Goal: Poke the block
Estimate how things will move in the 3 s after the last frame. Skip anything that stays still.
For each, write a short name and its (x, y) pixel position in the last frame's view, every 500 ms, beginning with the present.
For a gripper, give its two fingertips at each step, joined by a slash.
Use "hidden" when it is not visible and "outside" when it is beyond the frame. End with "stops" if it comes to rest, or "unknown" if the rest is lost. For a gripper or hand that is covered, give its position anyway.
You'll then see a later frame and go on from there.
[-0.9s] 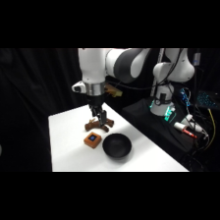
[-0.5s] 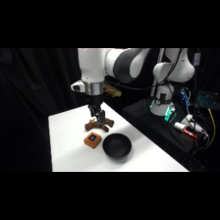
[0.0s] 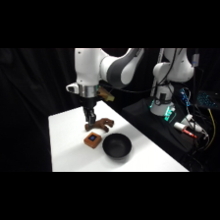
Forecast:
black two-finger robot gripper: (92, 125)/(88, 121) (92, 127)/(91, 126) (94, 132)/(93, 131) (95, 136)/(94, 136) (94, 139)/(93, 138) (94, 133)/(93, 133) (93, 126)/(92, 125)

